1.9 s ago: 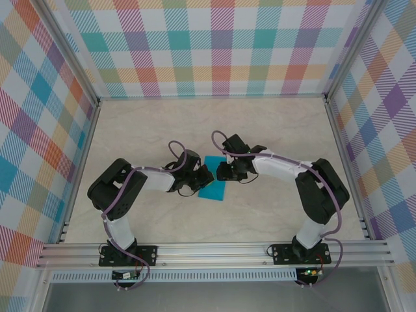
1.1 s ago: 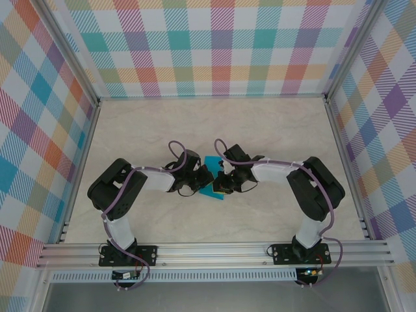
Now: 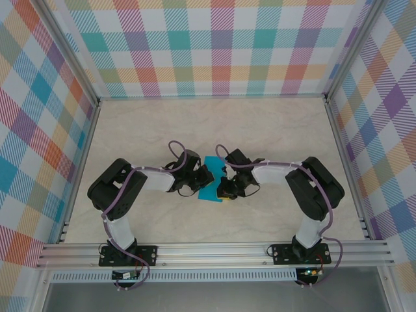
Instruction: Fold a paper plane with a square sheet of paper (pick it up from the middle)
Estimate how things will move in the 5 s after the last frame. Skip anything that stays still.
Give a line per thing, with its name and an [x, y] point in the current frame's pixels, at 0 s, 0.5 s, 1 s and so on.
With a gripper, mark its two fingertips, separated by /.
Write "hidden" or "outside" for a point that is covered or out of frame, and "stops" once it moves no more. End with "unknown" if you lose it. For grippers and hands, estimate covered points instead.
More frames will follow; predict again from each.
robot's left gripper: [213, 180]/[213, 180] [213, 180]/[213, 180] [213, 180]/[213, 180] [213, 180]/[213, 180] [213, 180]/[213, 180] [213, 181]/[213, 181] [213, 181]/[213, 181] [213, 181]/[213, 181] [210, 180]/[210, 180] [207, 178]/[207, 178] [200, 175]/[201, 174]

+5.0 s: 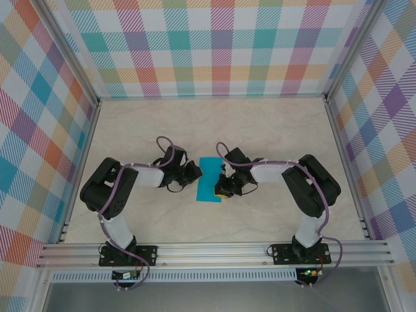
robot's left gripper: [200, 175]/[201, 174] [195, 168]/[196, 167] [206, 180]/[207, 179] [205, 183]/[206, 183] [205, 183]/[206, 183] [205, 183]/[206, 183] [205, 183]/[206, 183] [205, 183]/[206, 183] [205, 183]/[206, 183] [206, 182]/[207, 181] [210, 180]/[211, 180]
robot's right gripper: [215, 195]/[216, 196] [215, 195]/[216, 195] [214, 195]/[215, 195] [207, 186]/[209, 186] [208, 189]/[209, 189] [208, 188]/[210, 189] [209, 192]/[211, 193] [215, 199]/[218, 200] [219, 200]/[222, 201] [216, 197]/[217, 198] [216, 197]/[217, 198]

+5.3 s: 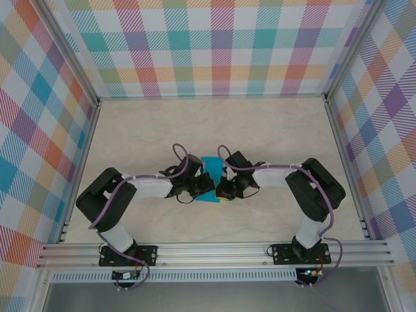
robot's left gripper: [214, 188]/[214, 188] [212, 188]/[212, 188] [211, 187]/[211, 187] [205, 182]/[206, 182] [192, 177]/[192, 176] [193, 173]/[195, 172] [202, 180]/[204, 179] [203, 181]/[204, 181] [202, 183]/[204, 182] [200, 181]/[202, 180] [199, 182]/[200, 181]
robot's right gripper: [216, 197]/[217, 198] [216, 197]/[217, 198] [216, 197]/[217, 198] [216, 197]/[217, 197] [215, 197]/[216, 197] [214, 194]/[217, 195] [219, 183]/[226, 186] [215, 185]/[221, 188] [212, 184]/[217, 187] stops

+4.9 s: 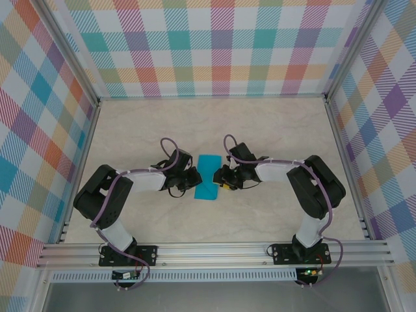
blue folded paper: [208, 177] [207, 177] [208, 177] [208, 176] [206, 175] [206, 176] [205, 177] [207, 172] [235, 159] [230, 168] [225, 176]
robot's left gripper: [199, 182]/[200, 181] [199, 182]/[200, 181] [199, 182]/[200, 181] [198, 181]/[199, 180] [197, 181]/[198, 180] [193, 180]/[195, 179] [190, 181]/[192, 180] [188, 178]/[190, 176] [180, 174]/[182, 172] [161, 175]/[165, 172] [173, 176]/[177, 173]
robot's right gripper: [214, 182]/[220, 185] [211, 181]/[216, 185] [210, 182]/[215, 185] [213, 182]/[219, 185] [208, 180]/[214, 183] [208, 180]/[214, 184] [210, 184]/[213, 186] [212, 176]/[213, 177] [238, 164]/[240, 163] [211, 187]/[217, 184] [217, 181]/[220, 181]

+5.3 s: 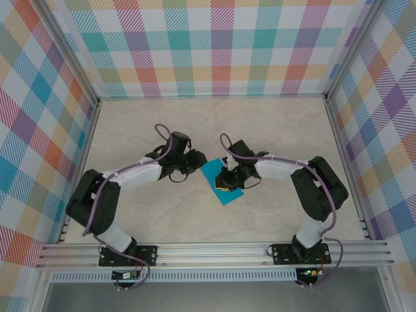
robot's left gripper: [203, 164]/[206, 162] [210, 172]/[213, 171] [211, 169]/[214, 168] [213, 160]/[216, 158] [212, 162]/[216, 160] [206, 165]/[209, 163] [206, 170]/[210, 167] [214, 168]/[218, 166] [219, 173]/[222, 170] stops
robot's right gripper: [216, 187]/[218, 188] [216, 192]/[218, 193] [216, 183]/[221, 185] [218, 166]/[224, 170] [222, 167]/[230, 170] [239, 184]/[247, 186] [239, 185]/[250, 190] [242, 191]/[252, 196] [239, 192]/[248, 197] [236, 195]/[244, 200] [234, 195]/[241, 199]

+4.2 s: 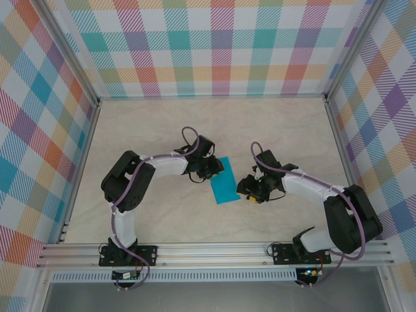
robot's right gripper: [238, 193]/[247, 197] [235, 195]/[243, 200] [234, 194]/[241, 199] [229, 187]/[236, 192] [229, 180]/[239, 185] [229, 186]/[237, 191] [229, 186]/[237, 190] [220, 183]/[228, 188] [226, 186]/[234, 191] [231, 196]/[240, 200] [229, 193]/[237, 198]

